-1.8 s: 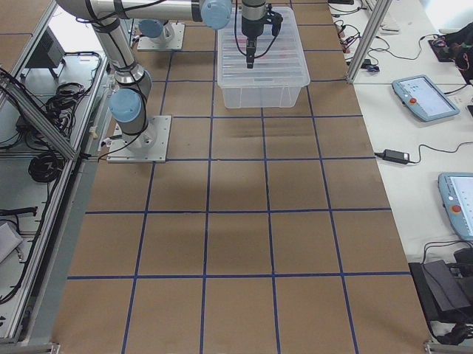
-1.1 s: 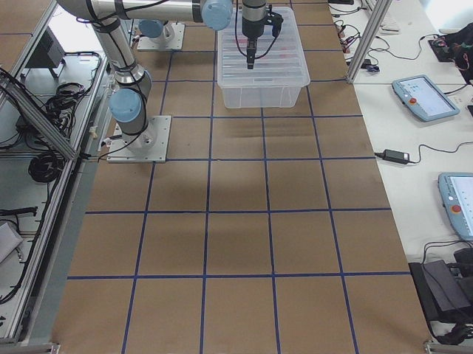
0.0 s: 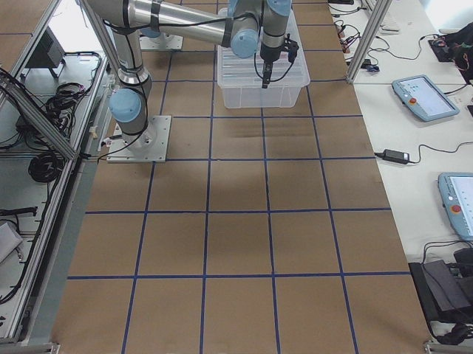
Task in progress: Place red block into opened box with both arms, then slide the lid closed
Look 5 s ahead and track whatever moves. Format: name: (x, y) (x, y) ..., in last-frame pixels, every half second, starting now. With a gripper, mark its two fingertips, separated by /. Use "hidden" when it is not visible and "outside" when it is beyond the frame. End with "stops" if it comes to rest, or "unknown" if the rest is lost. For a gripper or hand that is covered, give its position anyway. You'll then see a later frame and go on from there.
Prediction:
clear plastic lid: (261, 45) (261, 45) (261, 46) (261, 48) (262, 53) (263, 62) (263, 67) (264, 73) (264, 77) stops
robot's left gripper: outside outside outside outside outside outside/(262, 2) (261, 7)/(260, 12) (258, 14)/(256, 20) (257, 19)/(255, 25) (259, 22)/(257, 26) (261, 21)/(260, 24)
robot's right gripper: (266, 72)/(264, 87) (266, 80)/(264, 94) (265, 83)/(264, 97) (266, 89)/(264, 103) (269, 96)/(267, 109) (270, 107)/(269, 121) (271, 117)/(271, 132) (270, 123)/(272, 138) (271, 120)/(273, 136) (275, 104)/(276, 121) (274, 79)/(274, 95)

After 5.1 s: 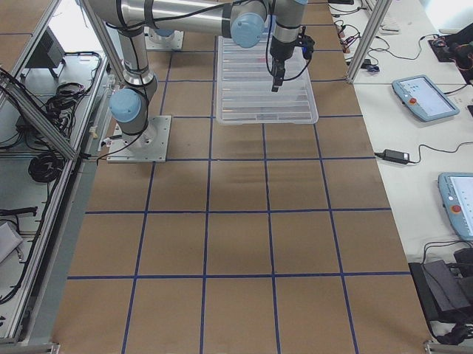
red block: hidden hidden (264, 10) (264, 16) (263, 22) hidden hidden hidden hidden hidden hidden
robot's left gripper: (262, 19)/(261, 22) (268, 1)/(267, 4) (269, 3)/(269, 6) (265, 22)/(265, 25) (260, 32)/(261, 36) (258, 40)/(258, 43) (262, 31)/(263, 39) (264, 7)/(265, 17) outside outside outside
robot's right gripper: (274, 76)/(274, 92) (274, 74)/(275, 89) (274, 70)/(274, 86) (274, 70)/(275, 85) (273, 73)/(273, 88) (273, 74)/(272, 89) (273, 74)/(272, 89) (273, 74)/(272, 90) (274, 84)/(272, 100) (274, 105)/(270, 122) (277, 132)/(273, 149)

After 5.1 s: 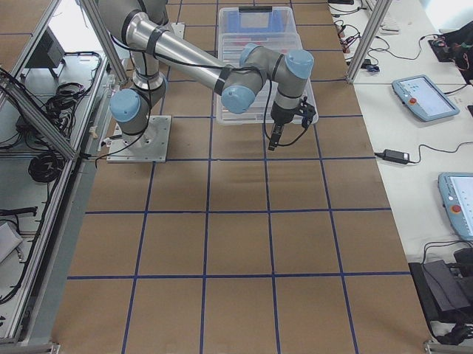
clear plastic lid: (264, 77) (264, 77) (264, 74) (264, 68) (263, 59) (262, 51) (261, 46) stops
robot's right gripper: (277, 133)/(272, 150) (269, 131)/(266, 148) (267, 127)/(264, 144) (268, 119)/(266, 135) (269, 106)/(267, 120) (269, 94)/(266, 107) (267, 89)/(265, 103) (270, 87)/(267, 101) (275, 80)/(272, 94) (262, 65)/(258, 79) (255, 55)/(253, 69)

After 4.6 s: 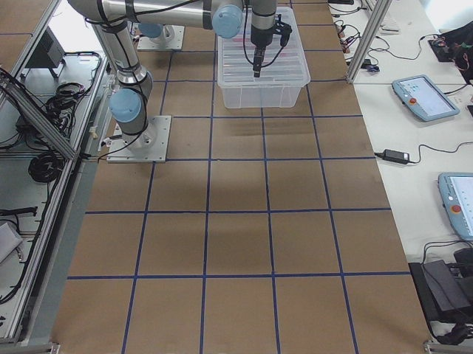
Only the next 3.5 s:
robot's right gripper: (261, 63)/(257, 78) (254, 54)/(252, 69) (249, 54)/(247, 69) stops

